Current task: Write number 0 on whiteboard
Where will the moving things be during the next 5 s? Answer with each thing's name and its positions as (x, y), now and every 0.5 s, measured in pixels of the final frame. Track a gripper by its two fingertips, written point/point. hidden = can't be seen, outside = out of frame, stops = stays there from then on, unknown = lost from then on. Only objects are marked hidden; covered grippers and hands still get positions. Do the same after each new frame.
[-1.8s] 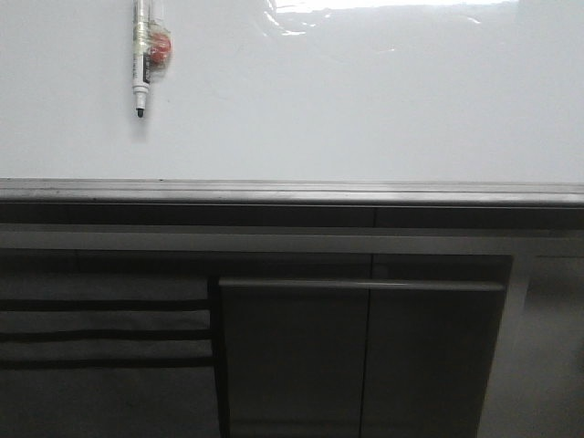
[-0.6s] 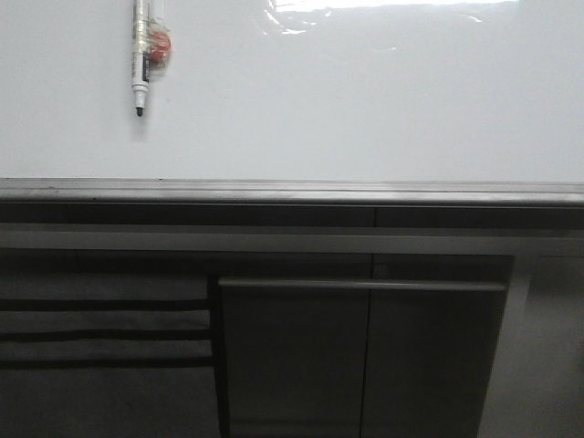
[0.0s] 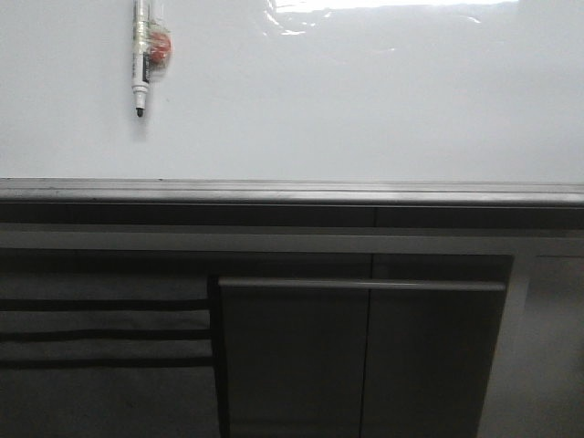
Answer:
white marker with taped red magnet: (146, 52) (146, 52) (146, 52) (146, 52) (146, 52) (149, 50) (138, 41) (94, 19) (24, 7) (185, 60) (223, 85)
left gripper: outside outside outside (144, 75)/(91, 80) (163, 80)/(114, 82) (161, 83)/(129, 82) (140, 73)/(115, 69) (112, 31)/(89, 27) (73, 13)/(54, 3) (146, 139)/(145, 99) (147, 177)/(158, 128)

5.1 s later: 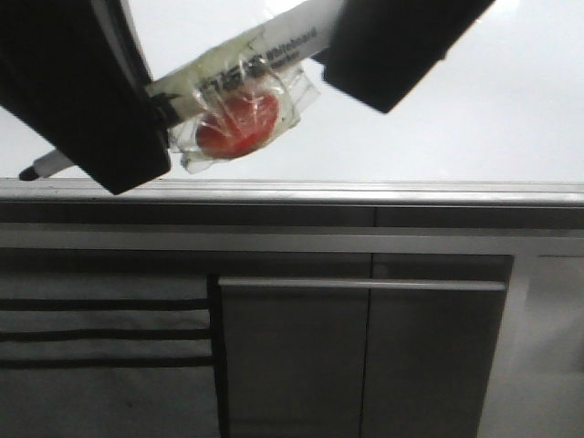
white marker with taped red magnet: (222, 89) (224, 88) (239, 78) (344, 16) (471, 30) (475, 15) (424, 27) (392, 92) (403, 71) (369, 27) (365, 37)
left gripper: (142, 179)/(155, 130) (145, 178)/(156, 129) (150, 180)/(164, 124) (61, 59)/(72, 27) outside outside outside outside outside outside outside
right gripper: (354, 94)/(333, 53) (330, 95)/(319, 51) (328, 84)/(324, 40) outside (568, 46)/(573, 15) (527, 19)/(540, 12) (459, 29)/(478, 37) (420, 89)/(442, 97) (432, 64)/(453, 71) (439, 21)/(441, 20) (459, 36)/(454, 16)

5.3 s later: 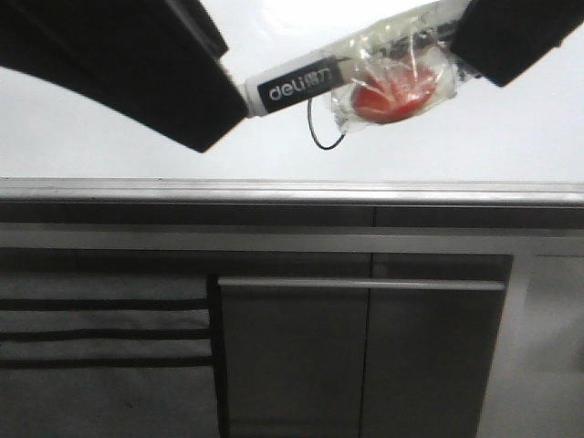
white marker with taped red magnet: (374, 66) (346, 46) (317, 26) (214, 12) (151, 42) (153, 70) (157, 76) stops
left gripper: (223, 133)/(219, 51) (239, 121)/(231, 49) (255, 108)/(243, 47) (196, 76)/(180, 47) (154, 95)/(133, 87) (160, 111)/(135, 107) (164, 105)/(118, 103) (67, 47)/(42, 48) outside outside outside
right gripper: (476, 68)/(473, 32) (477, 51)/(463, 22) (478, 33)/(453, 13) outside outside outside outside outside outside outside outside

